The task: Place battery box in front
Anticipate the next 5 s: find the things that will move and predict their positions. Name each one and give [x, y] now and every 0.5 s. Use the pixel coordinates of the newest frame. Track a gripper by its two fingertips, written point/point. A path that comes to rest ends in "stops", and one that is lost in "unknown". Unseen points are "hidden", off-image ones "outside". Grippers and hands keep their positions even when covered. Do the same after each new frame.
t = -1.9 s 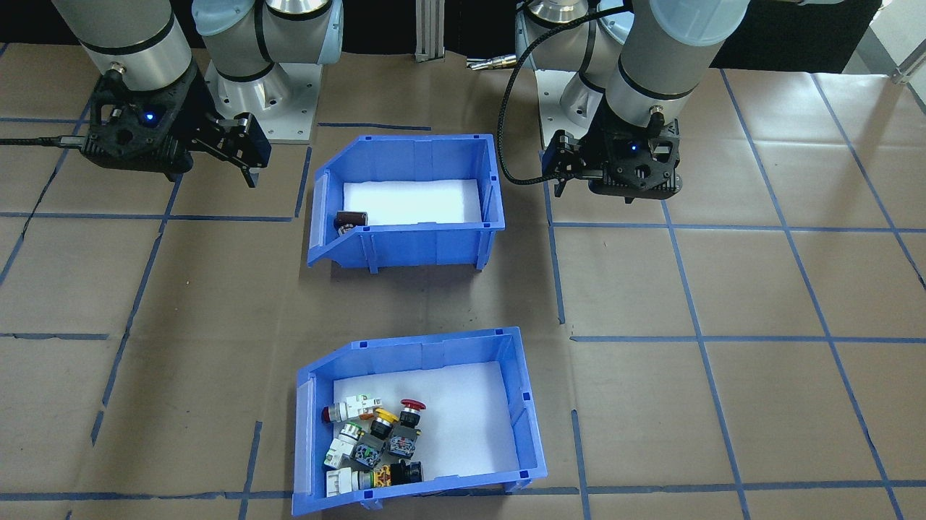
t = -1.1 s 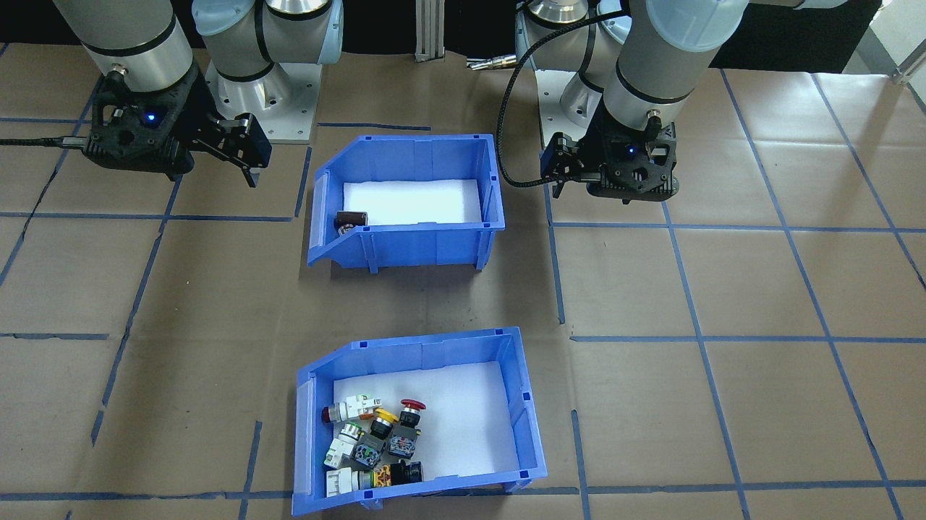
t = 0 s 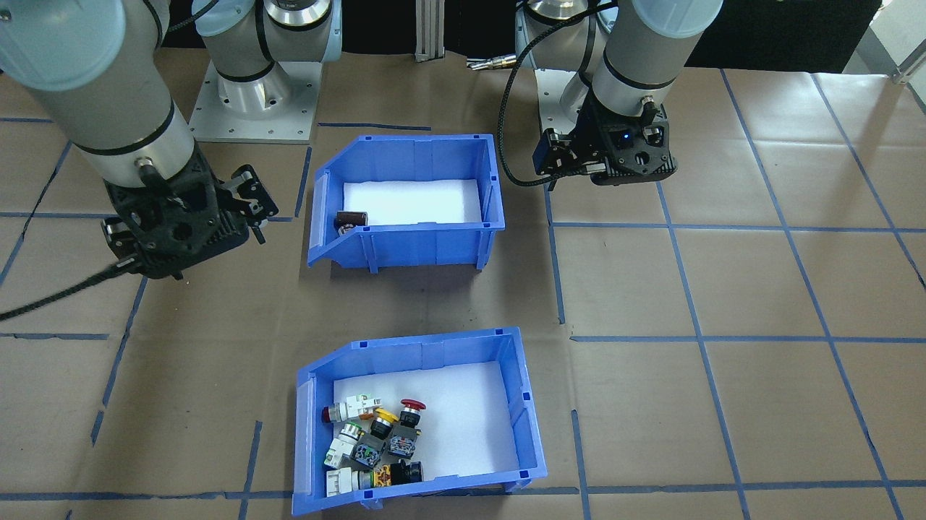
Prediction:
blue bin with batteries: [408, 202] [408, 202] [408, 202] [408, 202] [408, 202] [408, 202] [408, 202] [408, 204] [407, 208] [435, 232] [480, 267]
blue bin with push buttons: [418, 419] [418, 419] [418, 419] [418, 419] [418, 419] [414, 420] [410, 421] [360, 420] [215, 415] [140, 366] [101, 295]
robot's left gripper: [611, 182]/[551, 186] [599, 162]/[552, 189] [542, 126]/[520, 166] [485, 104]/[478, 149] [445, 130]/[447, 170] [439, 136]/[442, 174] [434, 137]/[436, 171] [428, 157]/[428, 162] [422, 164]/[422, 164] [435, 174]/[435, 174] [493, 218]/[493, 218]
robot's right gripper: [258, 239]/[182, 272] [330, 279]/[285, 342] [394, 267]/[383, 334] [419, 278]/[417, 341] [428, 315]/[426, 372] [432, 343]/[432, 365] [434, 355]/[434, 355] [408, 356]/[408, 356] [268, 356]/[268, 356] [144, 297]/[144, 297] [130, 234]/[130, 234]

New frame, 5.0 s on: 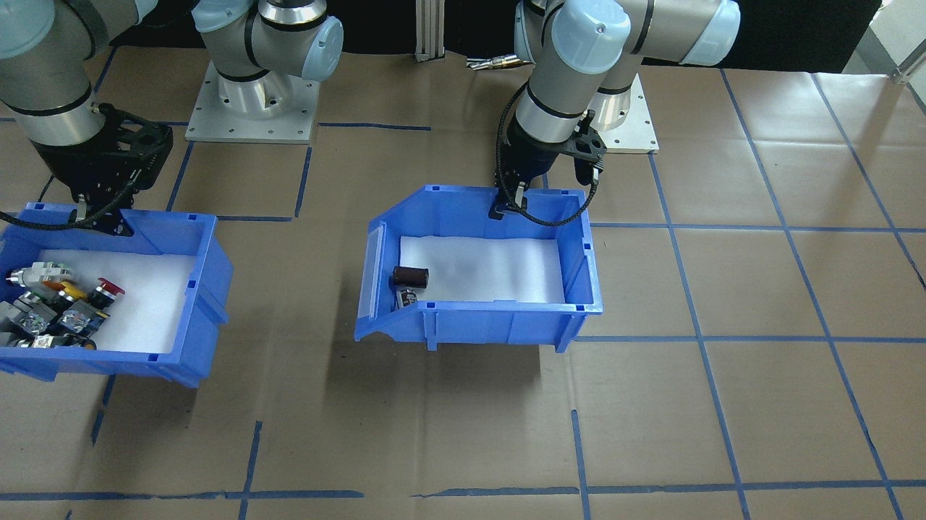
blue bin with batteries: [480, 267] [440, 338] [412, 389] [408, 401] stops
blue bin with push buttons: [100, 293] [115, 274] [139, 249] [181, 213] [216, 200] [247, 191] [265, 187] [290, 192] [321, 203] [351, 213] [380, 224]
robot's left gripper: [493, 219]/[493, 219] [469, 295]/[469, 295] [425, 332]/[425, 335] [428, 314]/[426, 364] [429, 309]/[428, 358] [456, 289]/[444, 337] [533, 252]/[495, 293] [615, 216]/[552, 231] [631, 194]/[563, 186] [632, 184]/[566, 171] [634, 179]/[569, 167]
robot's right gripper: [130, 233]/[130, 233] [135, 217]/[135, 217] [162, 196]/[162, 196] [206, 163]/[206, 163] [244, 146]/[244, 146] [266, 141]/[266, 141] [290, 135]/[290, 135] [302, 140]/[302, 140] [336, 152]/[336, 152] [376, 166]/[376, 166] [400, 175]/[400, 175]

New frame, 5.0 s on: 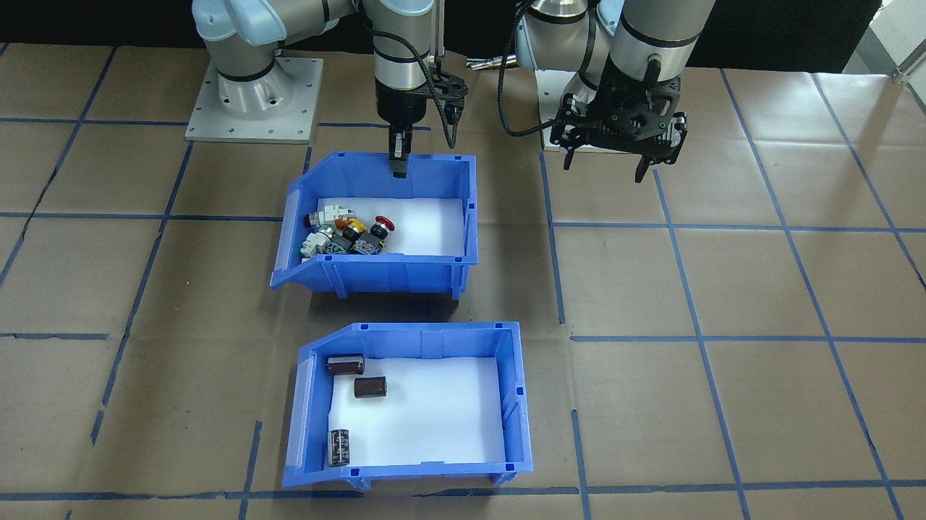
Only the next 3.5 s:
robot's right gripper: [401, 175]/[401, 175] [406, 177]/[405, 182] [406, 158]/[402, 192] [398, 157]/[392, 190] [349, 154]/[318, 184] [289, 156]/[227, 180] [262, 169]/[190, 176] [251, 206]/[182, 197]

